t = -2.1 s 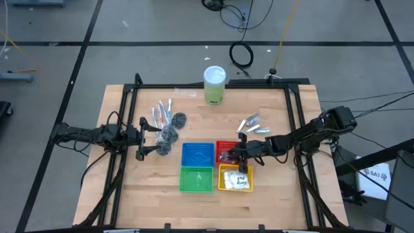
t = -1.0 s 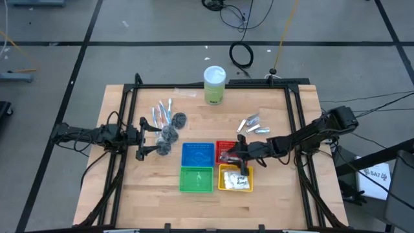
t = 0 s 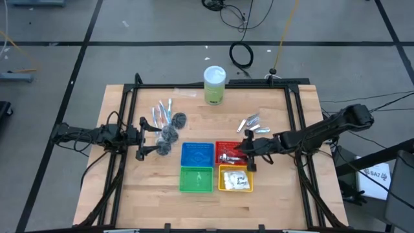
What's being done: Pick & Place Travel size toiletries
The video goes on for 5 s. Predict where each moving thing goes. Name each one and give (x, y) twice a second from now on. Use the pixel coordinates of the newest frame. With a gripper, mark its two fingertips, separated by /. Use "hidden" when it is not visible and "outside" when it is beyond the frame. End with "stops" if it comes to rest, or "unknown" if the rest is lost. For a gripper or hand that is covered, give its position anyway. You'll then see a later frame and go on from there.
wrapped nail clipper: (262, 131) hidden (262, 131) (260, 132) (256, 133) (253, 135) (252, 135) (251, 134) (247, 133) (242, 137) (240, 147)
robot's right gripper: (233, 155)/(233, 148) (255, 131)/(258, 124) (258, 133)/(261, 128) (256, 140)/(258, 134) (255, 141)/(256, 137) (255, 138)/(255, 137) (252, 137)/(252, 135) (249, 135)/(249, 134) (244, 132)/(244, 131) (241, 139)/(241, 137) (241, 148)/(241, 147)

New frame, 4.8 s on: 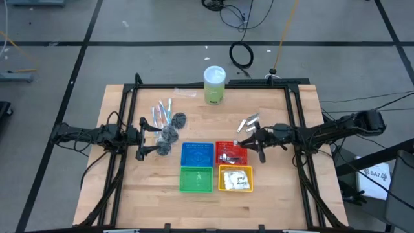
wrapped nail clipper: (240, 143) (241, 152) (235, 154) (229, 156) (228, 157) stops
robot's right gripper: (240, 144)/(240, 142) (242, 153)/(241, 151) (233, 156)/(233, 154) (226, 158)/(226, 157) (227, 158)/(227, 156) (227, 159)/(227, 154) (229, 151)/(228, 146) (247, 129)/(250, 124) (253, 129)/(257, 122) (251, 137)/(253, 130) (250, 136)/(251, 131)

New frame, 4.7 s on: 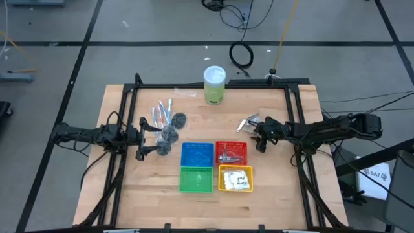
wrapped nail clipper: (249, 131) (248, 131) (247, 132) (246, 132) (243, 131) (240, 130) (238, 131) (236, 138) (236, 150) (234, 156) (229, 157)
robot's right gripper: (250, 137)/(252, 131) (250, 135)/(251, 132) (250, 134)/(251, 133) (249, 133)/(249, 131) (245, 132)/(245, 130) (242, 130)/(243, 128) (240, 131)/(240, 129) (239, 138)/(239, 137) (240, 151)/(239, 149) (240, 157)/(240, 155) (233, 157)/(232, 155)

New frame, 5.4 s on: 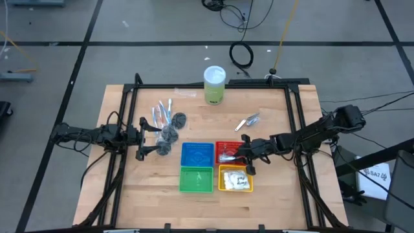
wrapped nail clipper: (228, 158) (228, 157) (228, 154) (229, 149) stops
wrapped nail clipper: (253, 121) (253, 121) (253, 121) (253, 121) (253, 121) (253, 121) (251, 123) (247, 128) stops
robot's right gripper: (231, 159)/(231, 157) (231, 159)/(231, 156) (231, 156)/(231, 153) (231, 155)/(231, 147) (241, 122)/(244, 116) (251, 121)/(254, 116) (248, 126)/(250, 121) (248, 135)/(250, 131) (250, 137)/(252, 133) (250, 137)/(252, 133) (247, 133)/(249, 130)

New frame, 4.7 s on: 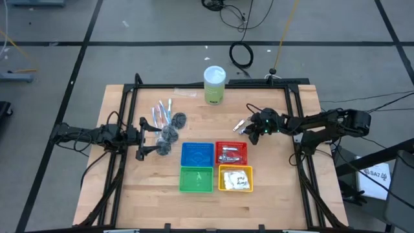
wrapped nail clipper: (245, 129) (245, 129) (246, 129) (247, 130) (248, 130) (249, 130) hidden (254, 129) stops
robot's right gripper: (250, 136)/(252, 133) (245, 130)/(247, 127) (242, 127)/(244, 123) (242, 127)/(243, 122) (242, 129)/(244, 122) (246, 134)/(248, 127) (249, 128)/(252, 123) (247, 124)/(249, 119) (251, 133)/(252, 126) (252, 132)/(254, 126) (254, 134)/(255, 130)

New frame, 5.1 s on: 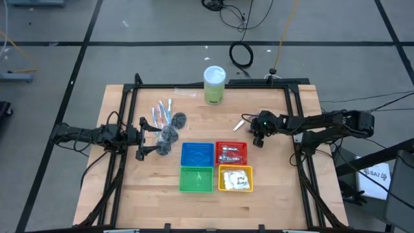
wrapped nail clipper: (253, 129) (253, 129) (252, 128) (245, 124) (239, 129) (239, 143) (238, 154) (233, 154) (230, 153) stops
robot's right gripper: (254, 134)/(255, 131) (254, 134)/(254, 133) (248, 129)/(248, 128) (241, 125)/(241, 125) (237, 130)/(237, 129) (236, 146)/(236, 145) (237, 155)/(237, 154) (231, 155)/(231, 155) (229, 157)/(229, 157) stops

